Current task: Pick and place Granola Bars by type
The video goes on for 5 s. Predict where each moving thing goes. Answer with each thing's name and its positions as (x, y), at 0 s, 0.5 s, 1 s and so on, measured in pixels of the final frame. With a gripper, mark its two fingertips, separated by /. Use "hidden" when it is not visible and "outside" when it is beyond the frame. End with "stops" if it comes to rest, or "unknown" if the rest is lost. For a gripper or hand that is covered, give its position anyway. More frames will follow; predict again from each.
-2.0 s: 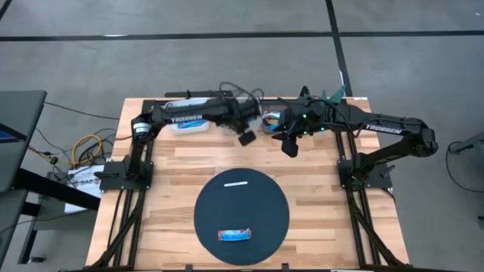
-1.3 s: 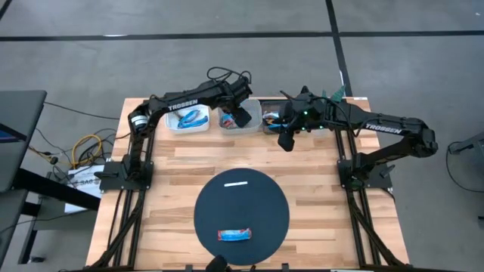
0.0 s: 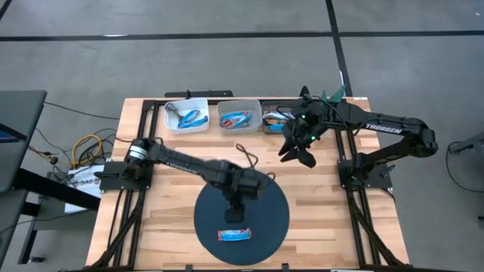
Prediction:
blue wrapped granola bar: (234, 235) (234, 235) (235, 235) (238, 239) (241, 231) (245, 187) (240, 138) (236, 115) (237, 112) (240, 118) (240, 118)
robot's left gripper: (240, 199)/(240, 209) (233, 228)/(232, 239) (228, 229)/(228, 239) (231, 231)/(232, 240) (233, 235)/(233, 236) (242, 192)/(243, 193) (237, 140)/(238, 141) (234, 113)/(234, 114) (231, 107)/(236, 111) (240, 98)/(245, 104) (234, 98)/(239, 105)
robot's right gripper: (281, 161)/(279, 156) (282, 161)/(280, 156) (282, 161)/(280, 156) (283, 162)/(281, 157) (283, 162)/(281, 157) (278, 157)/(276, 151) (270, 132)/(271, 126) (272, 121)/(275, 116) (272, 121)/(275, 116) (285, 144)/(285, 139) (304, 141)/(303, 136)

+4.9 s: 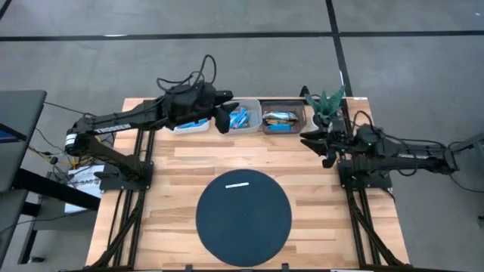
robot's left gripper: (233, 97)/(239, 103) (235, 102)/(240, 108) (235, 102)/(240, 108) (243, 120)/(244, 129) (234, 159)/(233, 170) (212, 175)/(210, 184) (189, 170)/(186, 180) (185, 174)/(181, 183) stops
robot's right gripper: (300, 140)/(300, 135) (311, 148)/(310, 143) (306, 153)/(305, 148) (302, 160)/(301, 155) stops

